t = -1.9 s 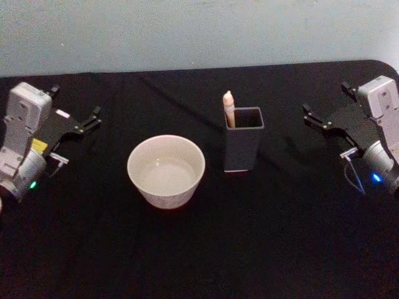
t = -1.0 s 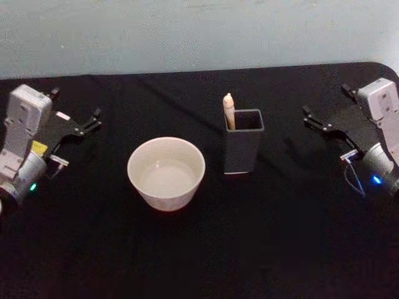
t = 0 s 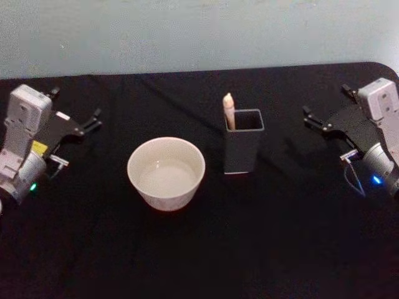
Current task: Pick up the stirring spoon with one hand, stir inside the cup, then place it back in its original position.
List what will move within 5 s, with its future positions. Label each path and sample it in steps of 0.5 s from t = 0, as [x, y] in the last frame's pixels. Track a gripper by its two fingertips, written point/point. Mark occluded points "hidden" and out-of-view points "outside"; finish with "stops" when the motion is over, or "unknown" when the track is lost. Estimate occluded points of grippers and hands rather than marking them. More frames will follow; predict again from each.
metal spoon with cream handle: [232, 126] [232, 126] [232, 126] [232, 126] [232, 126] [232, 126] [233, 126] [235, 126] [238, 126] [246, 107] [255, 87]
robot's right gripper: [307, 105]/[344, 84] [299, 102]/[336, 81] [268, 110]/[300, 86] [231, 117]/[260, 92] [219, 107]/[248, 83] [211, 107]/[240, 83] [212, 106]/[240, 83] [217, 101]/[234, 87] [224, 97]/[230, 92] [226, 92]/[232, 87] [241, 57]/[248, 52]

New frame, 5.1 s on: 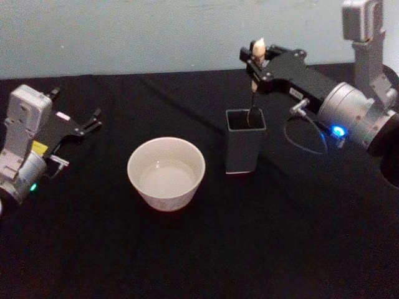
metal spoon with cream handle: [256, 83] [249, 64] [205, 90] [183, 115] [170, 130] [170, 142] [179, 142] [179, 146] [167, 153] [165, 154] [176, 144]
robot's right gripper: [244, 48]/[252, 43] [241, 22]/[249, 18] [191, 54]/[198, 48] [168, 83]/[175, 77] [156, 100]/[162, 94] [155, 114]/[161, 108] [163, 111]/[169, 106] [172, 119]/[178, 113] [156, 129]/[162, 123] [143, 121]/[149, 115] [158, 107]/[164, 102]

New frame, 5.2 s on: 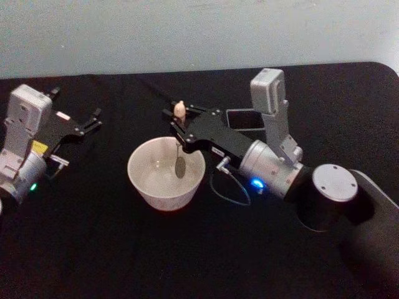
metal spoon with cream handle: [180, 140] [175, 150] [162, 150] [163, 140] [176, 137] [174, 151] [159, 153] [161, 149] [168, 144] [174, 139] [190, 112]
robot's right gripper: [166, 108]/[173, 102] [164, 122]/[170, 116] [145, 123]/[152, 117] [146, 106]/[153, 101] [163, 102]/[169, 97] [165, 121]/[171, 116] [145, 125]/[151, 120] [142, 108]/[148, 102] [160, 103]/[166, 98] [163, 106]/[169, 101] [174, 79]/[181, 74]

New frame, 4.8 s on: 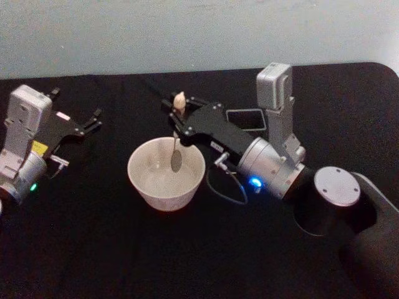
metal spoon with cream handle: [178, 132] [208, 82] [245, 62] [251, 77] [252, 89] [252, 102] [252, 108] [251, 113] [251, 119] [239, 127] [236, 128]
robot's right gripper: [165, 100]/[172, 95] [199, 42]/[207, 38] [240, 17]/[249, 13] [246, 39]/[254, 35] [245, 53]/[253, 49] [249, 65]/[257, 62] [244, 79]/[252, 76] [243, 80]/[251, 77] [234, 82]/[259, 73] [227, 85]/[266, 70] [245, 46]/[287, 33]

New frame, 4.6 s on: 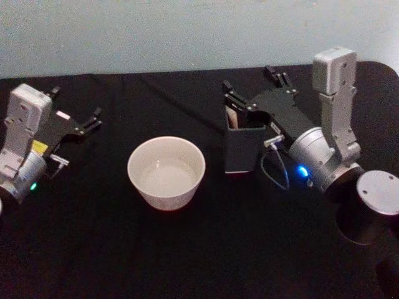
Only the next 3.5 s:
robot's right gripper: [227, 81]/[267, 67] [254, 39]/[297, 27] [281, 76]/[322, 64] [279, 114]/[316, 101] stops

